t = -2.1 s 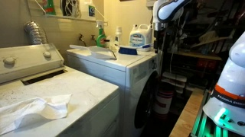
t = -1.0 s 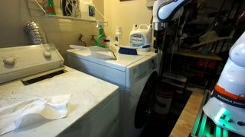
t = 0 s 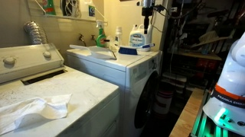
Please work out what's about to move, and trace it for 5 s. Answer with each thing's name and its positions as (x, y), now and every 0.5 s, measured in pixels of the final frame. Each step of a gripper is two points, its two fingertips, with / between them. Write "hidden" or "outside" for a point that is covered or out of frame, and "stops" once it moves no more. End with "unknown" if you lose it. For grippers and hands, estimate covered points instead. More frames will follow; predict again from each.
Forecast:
gripper: (145, 31)/(145, 34) (137, 36)/(138, 39) (136, 36)/(136, 39) (129, 42)/(128, 44) (127, 45)/(126, 47) (127, 49)/(126, 50) (126, 47)/(125, 48) (130, 46)/(127, 47) (131, 48)/(128, 48) (131, 49)/(128, 50) (132, 49)/(126, 50)

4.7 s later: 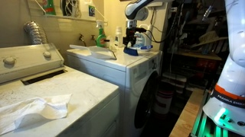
blue and white hand brush: (136, 50) (136, 50) (136, 50) (136, 50) (135, 48) (134, 47) (133, 47) (131, 49) (129, 51) (125, 50) (122, 49)
gripper: (132, 49)/(127, 50) (134, 50)/(127, 51) (137, 49)/(131, 51) (138, 48)/(132, 49) (136, 50)/(133, 51) (133, 47)/(130, 48) (133, 47)/(130, 48) (130, 50)/(126, 51) (129, 50)/(126, 52) (124, 51)/(121, 52) (120, 50)/(116, 50)

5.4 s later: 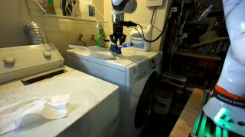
blue and white hand brush: (119, 48) (126, 50) (125, 51) (122, 51) (119, 50) (119, 49) (123, 49) (125, 51) (122, 51) (119, 51) (116, 51)
gripper: (121, 48)/(117, 49) (128, 51)/(124, 52) (127, 51)/(122, 52) (124, 51)/(120, 52) (121, 51)/(117, 52) (119, 48)/(115, 48) (126, 50)/(122, 50) (127, 51)/(123, 52) (124, 51)/(120, 52) (121, 51)/(117, 52) (118, 51)/(114, 51)

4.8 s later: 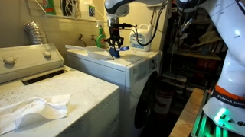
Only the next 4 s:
blue and white hand brush: (118, 51) (115, 50) (117, 46) (126, 42) (134, 42) (137, 44) (138, 46) (135, 47) (133, 51)
gripper: (120, 51)/(115, 52) (117, 50)/(112, 51) (118, 47)/(114, 47) (126, 42)/(124, 43) (134, 43)/(132, 43) (137, 45)/(136, 45) (138, 46)/(136, 47) (135, 46)/(134, 47) (133, 42)/(130, 45)

